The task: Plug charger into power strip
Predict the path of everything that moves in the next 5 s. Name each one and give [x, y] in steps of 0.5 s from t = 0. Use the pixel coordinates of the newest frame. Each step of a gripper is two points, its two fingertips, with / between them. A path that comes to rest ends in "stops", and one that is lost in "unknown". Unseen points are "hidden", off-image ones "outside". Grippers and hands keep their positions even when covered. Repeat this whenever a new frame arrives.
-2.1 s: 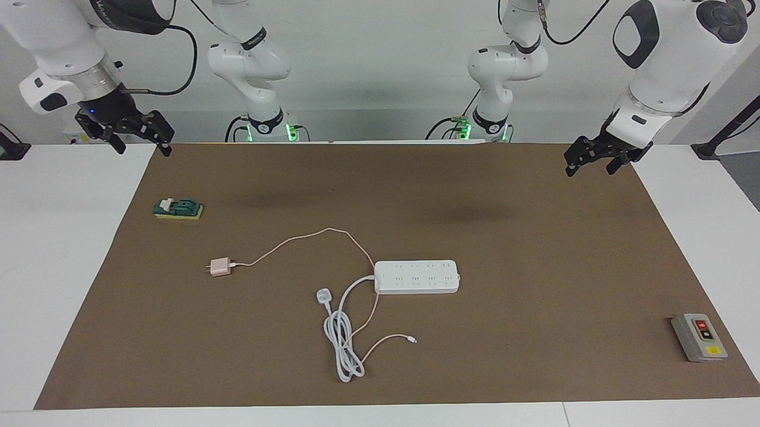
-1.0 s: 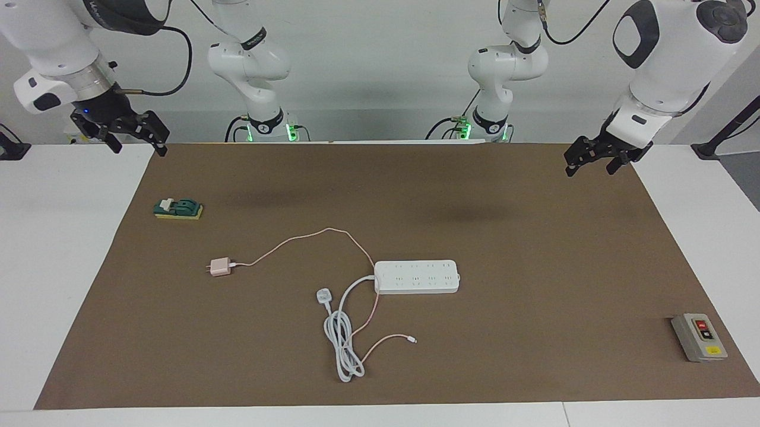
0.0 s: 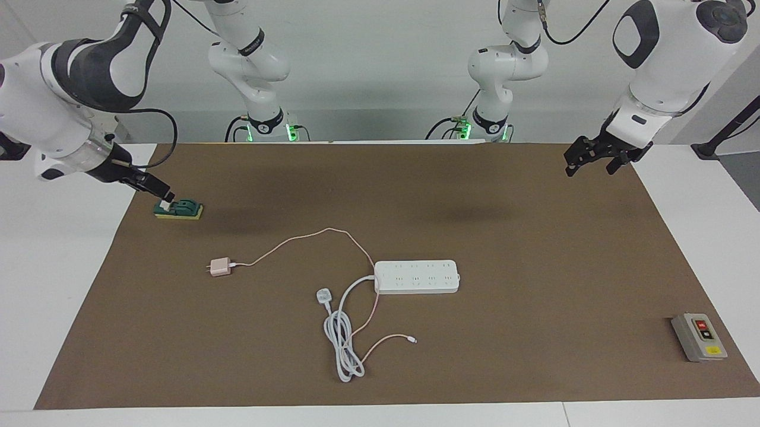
robot's left gripper: [571, 172]/[609, 170] [576, 184]/[614, 181] [575, 204]/[613, 202] [572, 202]/[610, 200] [549, 195]/[581, 198] [516, 184]/[539, 195] [485, 190]/[496, 208] [464, 197]/[465, 216] [444, 209]/[441, 227] [432, 205]/[427, 224] [439, 210]/[434, 229]
robot's right gripper: [141, 188]/[170, 198] [164, 206]/[183, 222] [180, 225]/[191, 246] [195, 240]/[200, 266] [204, 243]/[207, 271] [209, 250]/[211, 279] [211, 251]/[213, 280] [218, 249]/[220, 277] [219, 250]/[222, 277] [222, 257]/[223, 271] [222, 257]/[224, 271]

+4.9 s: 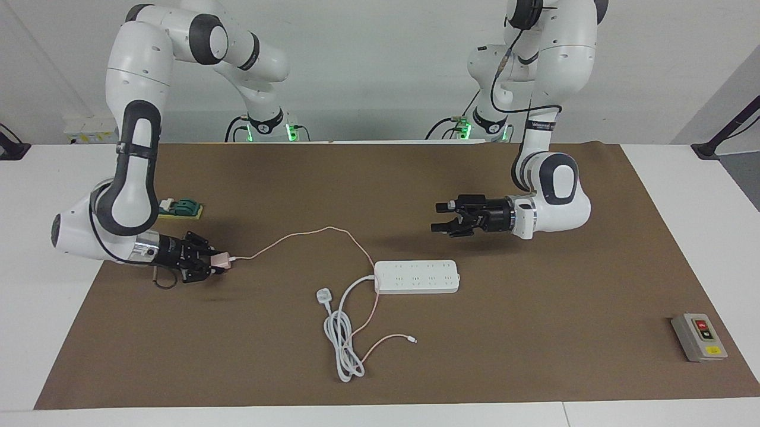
pink charger with cable: [220, 261] [226, 260] [240, 256] [265, 252] [296, 247] [334, 242] [372, 235] [396, 229] [401, 229] stops
robot's left gripper: [439, 209]/[434, 228] [439, 212]/[434, 230] [438, 212]/[433, 230] [437, 212]/[432, 230] [436, 211]/[432, 230] [436, 211]/[431, 230] [436, 212]/[431, 231] [422, 210]/[418, 230] [418, 212]/[415, 232] [414, 215]/[412, 236] [413, 217]/[412, 238]
robot's right gripper: [222, 257]/[223, 271] [226, 256]/[227, 270] [242, 251]/[243, 267] [264, 245]/[265, 261] [296, 242]/[298, 259] [334, 236]/[335, 253] [374, 230]/[376, 246] [397, 222]/[399, 239] [401, 223]/[402, 239] stops

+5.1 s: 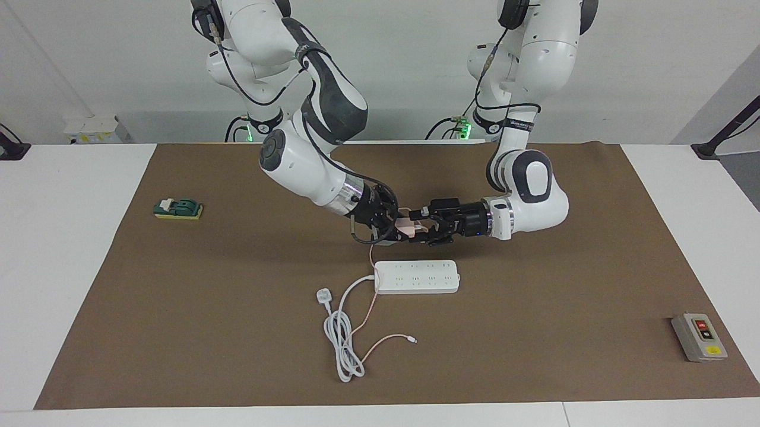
pink charger with cable: [405, 227] [405, 227] [405, 227] [405, 227] [407, 227] [419, 236] [454, 234] [492, 211] [517, 201] [531, 202] [538, 202]
robot's left gripper: [413, 217]/[411, 239] [408, 218]/[407, 237] [404, 225]/[404, 234] [404, 226]/[404, 234] [403, 226]/[403, 233] [419, 235]/[419, 242] [445, 234]/[448, 240] [490, 214]/[498, 217] [509, 202]/[519, 203] [526, 205]/[537, 204] [530, 204]/[542, 203]
robot's right gripper: [403, 221]/[405, 237] [405, 220]/[406, 237] [405, 220]/[407, 236] [405, 219]/[407, 237] [401, 210]/[404, 243] [388, 212]/[389, 246] [341, 215]/[341, 248] [282, 219]/[295, 244] [210, 217]/[241, 228] [161, 187]/[201, 188] [150, 151]/[192, 151]

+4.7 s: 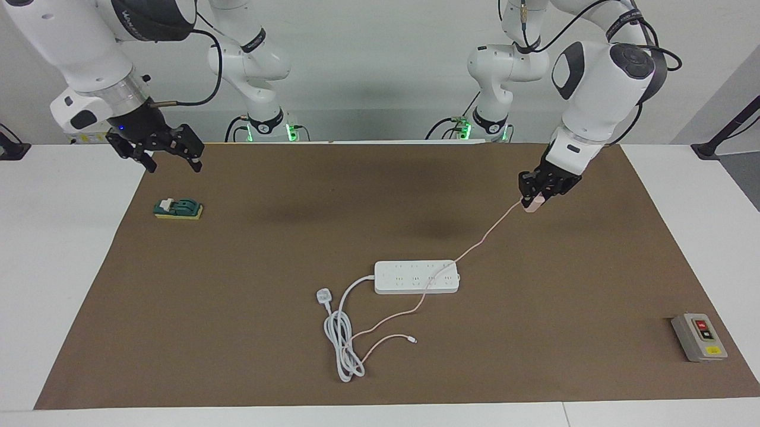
pink charger with cable: [533, 202] [542, 203] [556, 206] [530, 221] [553, 243] [567, 268] [519, 270] [471, 257] [454, 253] [453, 253] [448, 257]
robot's left gripper: [526, 204]/[538, 203] [535, 206]/[547, 204] [556, 212]/[562, 205] [535, 225]/[534, 215] [544, 251]/[539, 241] [594, 274]/[585, 264] [534, 281]/[530, 270] [475, 262]/[472, 252] [462, 259]/[459, 249] [461, 258]/[458, 248] [454, 265]/[452, 255]
robot's right gripper: [155, 169]/[197, 168] [146, 150]/[188, 150] [138, 144]/[182, 145] stops

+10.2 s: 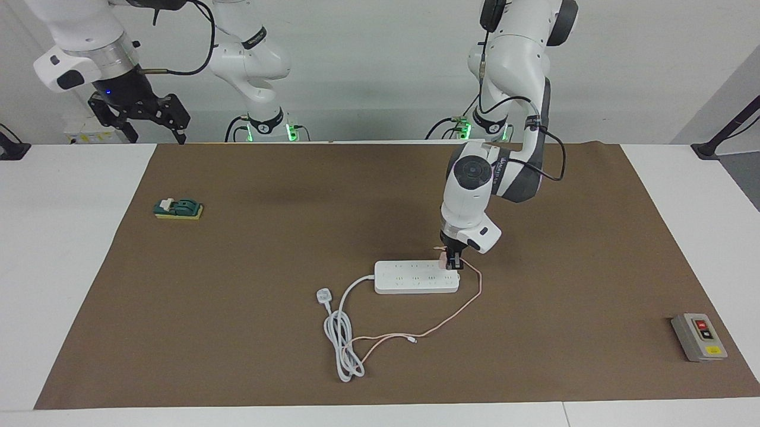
robot's left gripper: [450, 268]/[449, 257] [450, 268]/[449, 257] [451, 269]/[450, 248] [463, 257]/[460, 228] [484, 242]/[487, 214] [535, 202]/[553, 178] [577, 163]/[610, 149] [593, 144]/[628, 134] [583, 146]/[618, 137] [570, 149]/[606, 142] [565, 148]/[601, 145]

